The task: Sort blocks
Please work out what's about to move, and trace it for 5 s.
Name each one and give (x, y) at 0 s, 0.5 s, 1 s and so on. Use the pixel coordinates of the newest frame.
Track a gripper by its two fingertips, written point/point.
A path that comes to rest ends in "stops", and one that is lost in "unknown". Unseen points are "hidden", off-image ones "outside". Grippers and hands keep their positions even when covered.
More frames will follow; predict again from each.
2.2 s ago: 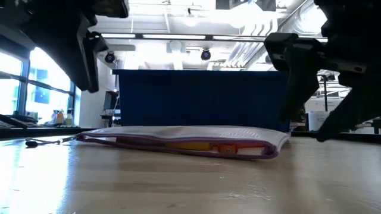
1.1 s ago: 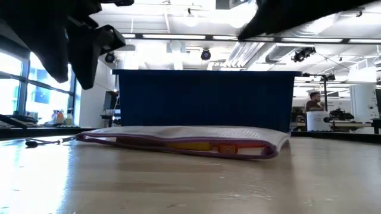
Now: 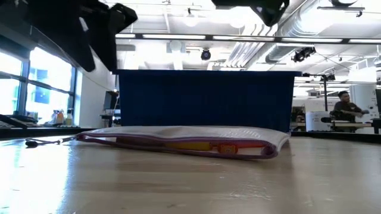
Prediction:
white mesh pouch with purple zipper: (186, 140) (186, 140) (186, 140) (186, 140) (186, 140) (186, 140) (186, 140) (187, 141) (189, 138) (193, 120) (197, 103)
robot's left gripper: (114, 66)/(96, 64) (102, 51)/(84, 45) (114, 35)/(101, 21) (119, 33)/(106, 20) (122, 35)/(109, 25) (141, 47)/(136, 41) (110, 87)/(98, 87) (109, 92)/(99, 92) (119, 86)/(110, 84) (125, 78)/(118, 77) (158, 37)/(149, 37)
robot's right gripper: outside/(213, 21) outside outside outside/(250, 12) (253, 34)/(231, 52) (202, 85)/(195, 83) (265, 147)/(239, 135) (283, 187)/(251, 167) (260, 184)/(244, 172) (242, 148)/(241, 147) (212, 54)/(212, 54)

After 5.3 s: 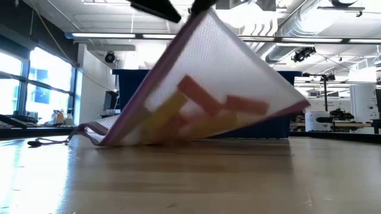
white mesh pouch with purple zipper: (199, 92) (192, 88) (185, 84) (180, 81) (180, 82) (181, 83) (181, 83) (181, 74) (180, 73) stops
robot's left gripper: (180, 17)/(174, 10) (192, 48)/(192, 43) (168, 39)/(168, 38) (159, 30)/(159, 30) (163, 33)/(163, 33) (161, 34)/(161, 34) (136, 37)/(134, 34) (113, 28)/(109, 22) (108, 26)/(105, 19) (90, 59)/(85, 51) (99, 103)/(98, 101)
robot's right gripper: (194, 31)/(194, 31) (181, 3)/(181, 3) outside outside (165, 25)/(173, 31) (172, 46)/(176, 47) (176, 41)/(176, 41) (170, 24)/(170, 24) stops

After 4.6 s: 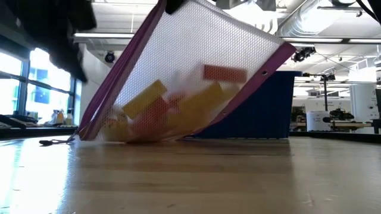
white mesh pouch with purple zipper: (180, 73) (183, 72) (189, 68) (175, 65) (160, 61) (145, 57) (142, 72) (139, 87) (136, 102) stops
robot's left gripper: (89, 75)/(84, 66) (101, 105)/(100, 105) (104, 130)/(104, 131) (121, 122)/(122, 122) (120, 99)/(120, 99) (116, 15)/(116, 15) (95, 33)/(95, 33) (73, 23)/(73, 23) (12, 94)/(17, 89) (15, 126)/(31, 119) (13, 143)/(29, 134)
robot's right gripper: (170, 25)/(170, 25) (170, 25)/(170, 25) (169, 25)/(169, 25) (166, 22)/(166, 22) (174, 26)/(174, 26) (174, 18)/(174, 18) (169, 67)/(169, 67) (179, 73)/(179, 73) (164, 65)/(167, 67) stops

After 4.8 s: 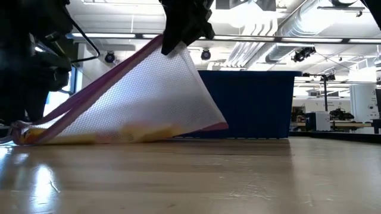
white mesh pouch with purple zipper: (135, 102) (137, 100) (150, 83) (157, 77) (158, 75) (152, 72) (149, 71) (152, 71) (155, 71) (139, 72) (123, 73)
robot's left gripper: (20, 128)/(35, 121) (26, 141)/(35, 135) (68, 66)/(68, 66) (107, 16)/(107, 16) (108, 23)/(108, 23) (101, 14)/(101, 14) (94, 12)/(94, 12) (95, 13)/(95, 13) (91, 9)/(91, 9) outside outside
robot's right gripper: (165, 65)/(169, 67) (165, 65)/(168, 67) (175, 50)/(178, 52) (187, 35)/(188, 38) (202, 11)/(203, 18) outside (159, 9)/(160, 16) (198, 45)/(194, 56) (227, 61)/(224, 64) (217, 77)/(218, 77) (212, 76)/(212, 76)

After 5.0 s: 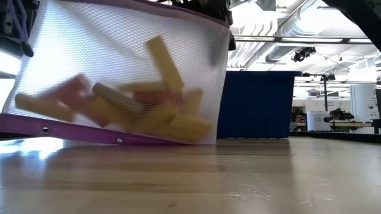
white mesh pouch with purple zipper: (123, 73) (124, 58) (125, 67) (133, 88) (142, 99) (145, 101) (143, 101) (143, 99) (143, 97) (146, 93) (139, 87)
robot's left gripper: outside outside outside outside outside (211, 16)/(206, 1) (159, 77)/(142, 68) (126, 83)/(98, 83) (98, 95)/(67, 97) (104, 99)/(104, 99) (112, 37)/(112, 37)
robot's right gripper: (212, 76)/(212, 76) (211, 70)/(211, 70) (210, 72)/(210, 72) (209, 75)/(209, 75) (200, 77)/(200, 77) (198, 79)/(198, 79) (198, 78)/(198, 78) (199, 79)/(199, 79) (199, 78)/(199, 78) (202, 76)/(202, 76) (204, 72)/(204, 72)

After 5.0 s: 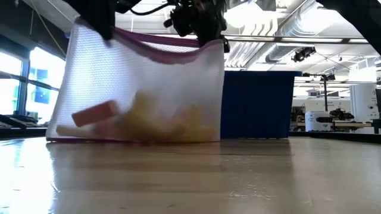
robot's left gripper: (112, 37)/(112, 37) (116, 33)/(116, 33) (114, 31)/(114, 31) (112, 31)/(112, 31) (110, 31)/(110, 31) (111, 33)/(111, 33) (110, 33)/(110, 33) (98, 45)/(98, 45) (97, 46)/(97, 46) stops
robot's right gripper: (204, 72)/(204, 72) (208, 47)/(212, 53) outside/(196, 9) outside outside outside (221, 13)/(228, 15) (228, 57)/(234, 57) (224, 78)/(231, 78) (233, 86)/(239, 86) (233, 58)/(239, 60)

